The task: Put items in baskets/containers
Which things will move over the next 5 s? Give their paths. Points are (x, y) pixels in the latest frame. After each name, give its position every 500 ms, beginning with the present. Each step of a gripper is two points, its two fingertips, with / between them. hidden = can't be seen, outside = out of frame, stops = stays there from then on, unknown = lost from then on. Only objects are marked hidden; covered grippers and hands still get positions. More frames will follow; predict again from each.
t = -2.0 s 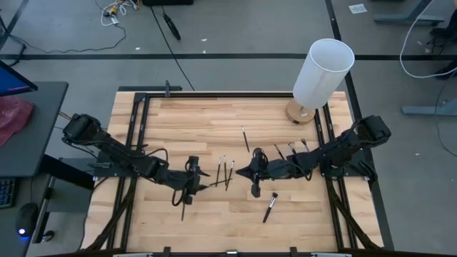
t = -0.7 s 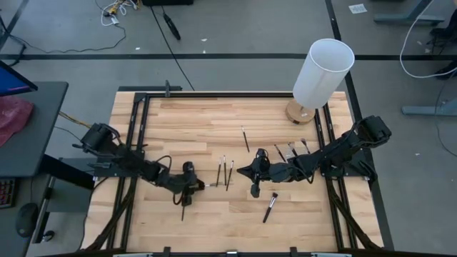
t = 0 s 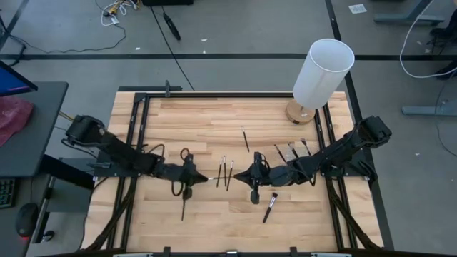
slim black makeup brush: (222, 178) (230, 176) (231, 176) (234, 174) (237, 172) (237, 173) (237, 175) (237, 175) (239, 174) stops
robot's left gripper: (207, 180)/(207, 180) (217, 176)/(217, 177) (219, 175)/(219, 176) (214, 170)/(214, 176) (225, 163)/(225, 174) (233, 167)/(231, 177) (232, 172)/(232, 173) (233, 172)/(233, 172) (238, 171)/(238, 172) stops
robot's right gripper: (234, 176)/(234, 176) (226, 181)/(227, 175) (225, 176)/(225, 174) (230, 176)/(230, 176) (239, 175)/(239, 174) (236, 176)/(236, 175) (236, 176)/(236, 175) (240, 181)/(242, 173) (237, 175)/(240, 168) (237, 174)/(238, 172) (243, 174)/(243, 173)

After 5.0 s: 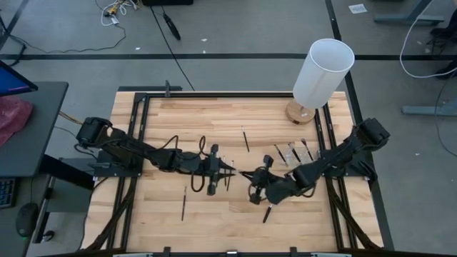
slim black makeup brush: (241, 174) (258, 165) (275, 154) (279, 154) (280, 156) stops
robot's right gripper: (243, 174)/(243, 173) (273, 160)/(273, 159) (281, 150)/(282, 150) (278, 155)/(279, 153) (274, 157)/(277, 153) (272, 153)/(275, 148) (251, 169)/(254, 160) (259, 203)/(262, 195) (273, 205)/(283, 199) (268, 204)/(276, 200) (264, 199)/(268, 196)

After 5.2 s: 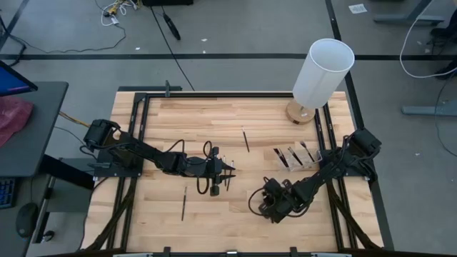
thick black makeup brush with silver ferrule: hidden (270, 204) (271, 204) (271, 203) (269, 200) (258, 194) (242, 188) (240, 185) stops
robot's left gripper: (235, 169)/(235, 175) (235, 169)/(235, 175) (235, 169)/(235, 175) (235, 169)/(235, 175) (234, 170)/(235, 176) (236, 172)/(235, 178) (248, 185)/(246, 191) (251, 188)/(249, 194) (251, 190)/(250, 193) (248, 185)/(247, 188) (247, 184)/(246, 186)
robot's right gripper: (263, 198)/(267, 195) (265, 199)/(265, 198) (265, 199)/(266, 198) (264, 203)/(267, 197) (266, 198)/(266, 196) (258, 193)/(258, 192) (242, 190)/(242, 189) (240, 187)/(240, 186) (238, 185)/(238, 184) (250, 186)/(253, 178) (242, 183)/(245, 173)

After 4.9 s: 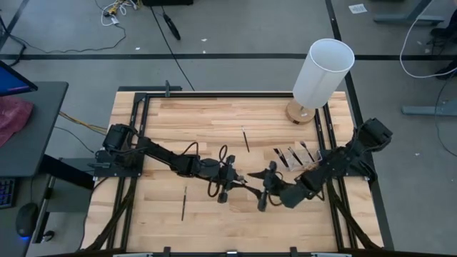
thick black makeup brush with silver ferrule: (242, 183) (242, 183) (260, 177) (287, 166) (302, 151) (304, 152) (305, 153) (305, 155) (306, 156) (306, 156) hidden
robot's right gripper: (244, 186)/(248, 175) (238, 182)/(239, 175) (246, 180)/(246, 178) (284, 162)/(284, 161) (304, 146)/(304, 145) (305, 144)/(306, 143) (303, 149)/(305, 148) (301, 153)/(305, 150) (301, 154)/(307, 148) (287, 162)/(291, 157) (301, 150)/(302, 150)

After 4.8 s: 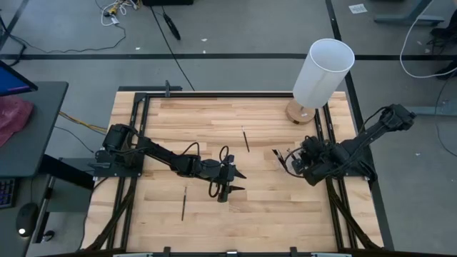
thin black makeup brush with silver tip: (218, 173) (218, 173) (218, 173) (218, 173) (218, 173) (208, 170) stops
robot's left gripper: (246, 178)/(245, 189) (246, 178)/(244, 189) (226, 159)/(227, 169) (213, 164)/(215, 173) (219, 164)/(223, 171) (212, 163)/(214, 167) (212, 167)/(213, 170) (211, 169)/(212, 173) (206, 170)/(206, 176) (206, 174)/(206, 175) (207, 174)/(207, 175)
robot's right gripper: (299, 154)/(302, 152) (292, 152)/(293, 151) (252, 164)/(252, 164) (232, 166)/(234, 162) (232, 174)/(235, 165) (234, 177)/(236, 168) stops

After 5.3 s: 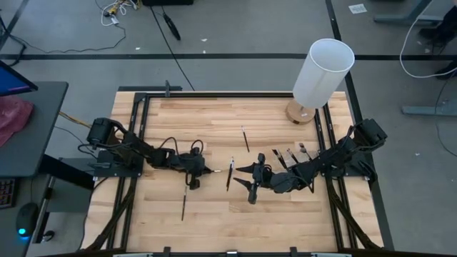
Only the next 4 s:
thin black makeup brush with silver tip: (206, 171) (207, 171) (208, 171) (208, 171) (207, 172) (211, 172) (217, 172) (223, 176) (226, 178)
robot's left gripper: (207, 173)/(207, 174) (210, 170)/(210, 175) (214, 169)/(214, 173) (214, 173)/(214, 174) (215, 173)/(215, 173) (217, 172)/(217, 172) (223, 170)/(223, 171) (225, 179)/(225, 180) (225, 179)/(225, 179)
robot's right gripper: (233, 178)/(236, 170) (233, 178)/(236, 169) (233, 178)/(236, 169) (233, 178)/(236, 169) (233, 178)/(236, 169) (234, 178)/(236, 170) (236, 183)/(238, 175) (228, 183)/(230, 174) (228, 185)/(229, 178)

